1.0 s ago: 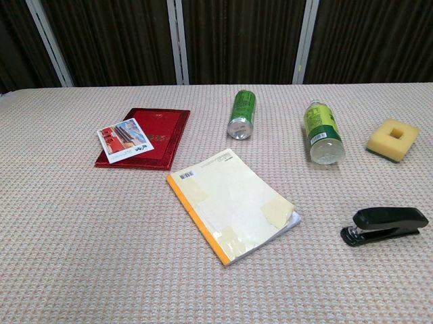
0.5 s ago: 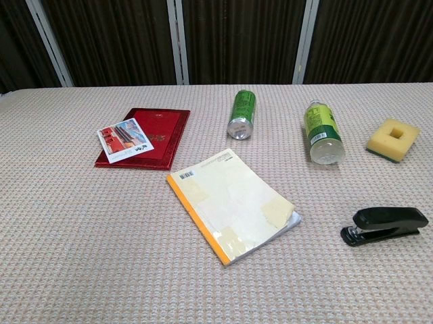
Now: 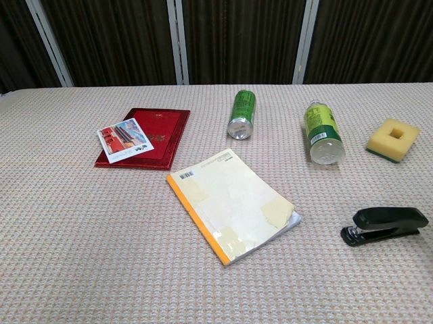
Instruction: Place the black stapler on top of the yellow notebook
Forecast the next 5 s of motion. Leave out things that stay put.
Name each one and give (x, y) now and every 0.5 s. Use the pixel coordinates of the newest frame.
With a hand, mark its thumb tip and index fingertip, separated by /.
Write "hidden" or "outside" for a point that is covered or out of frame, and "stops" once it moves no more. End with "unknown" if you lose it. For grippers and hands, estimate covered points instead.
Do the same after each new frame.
black stapler: (384, 225) (384, 225) (383, 223) (383, 224) (392, 219) (397, 199) (348, 193) (275, 198) (244, 186) (233, 192) (238, 194)
right robot hand: outside (408, 246)/(370, 178) (385, 232)/(367, 196) (373, 230)/(364, 210) (375, 226)/(373, 204) (378, 205)/(377, 181) (328, 198)/(328, 173) (254, 204)/(256, 180) (225, 191)/(227, 170) (215, 198)/(216, 178) (226, 195)/(224, 165)

